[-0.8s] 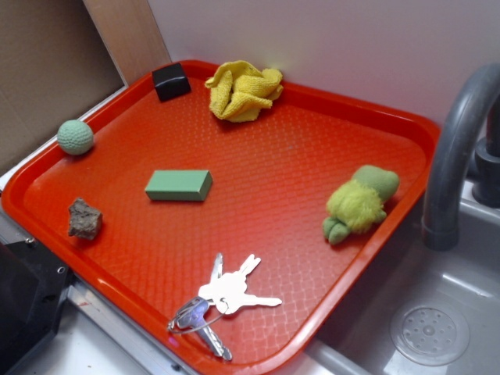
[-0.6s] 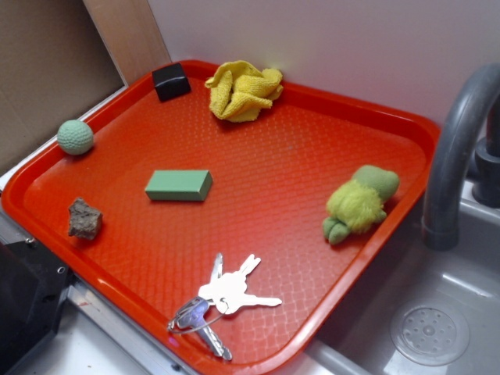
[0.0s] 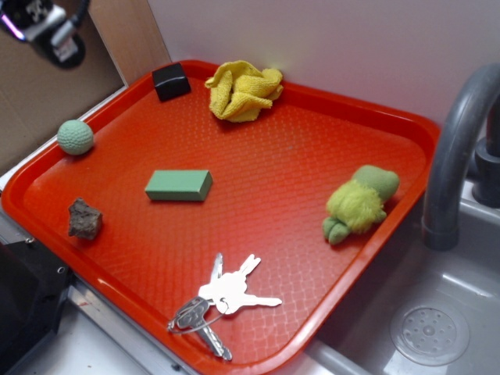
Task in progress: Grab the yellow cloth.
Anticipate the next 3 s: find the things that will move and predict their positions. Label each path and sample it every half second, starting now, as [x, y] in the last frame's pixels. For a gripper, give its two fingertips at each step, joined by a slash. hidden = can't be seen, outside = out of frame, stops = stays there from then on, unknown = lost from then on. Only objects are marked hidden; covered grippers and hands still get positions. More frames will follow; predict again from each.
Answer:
yellow cloth: [243, 91] [243, 91] [243, 91] [224, 86] [192, 77] [160, 67] [141, 62]
robot's right gripper: [24, 27]/[66, 43] [80, 28]/[110, 40] [81, 27]/[111, 39] [154, 42]/[183, 55] [215, 84]/[242, 102] [194, 66]/[213, 78] [102, 45]/[114, 53]

